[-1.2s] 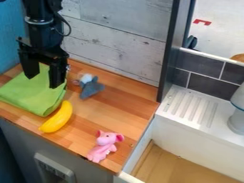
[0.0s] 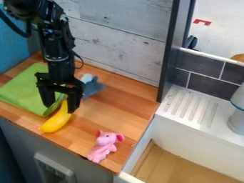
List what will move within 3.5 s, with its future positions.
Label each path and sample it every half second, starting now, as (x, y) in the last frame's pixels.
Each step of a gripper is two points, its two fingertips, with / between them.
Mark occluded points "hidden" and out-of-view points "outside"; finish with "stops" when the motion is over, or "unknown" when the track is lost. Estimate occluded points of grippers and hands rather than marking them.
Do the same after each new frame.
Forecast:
yellow toy banana: (58, 119) (57, 119) (56, 119) (86, 104) (113, 97) (121, 109) (126, 117) (127, 119)
black robot gripper: (49, 106)/(72, 112) (51, 112)/(72, 117) (53, 117)/(70, 122) (86, 103)/(100, 110) (113, 96)/(127, 104) (121, 108)/(135, 115) (126, 116)/(140, 123) (120, 116)/(141, 125)

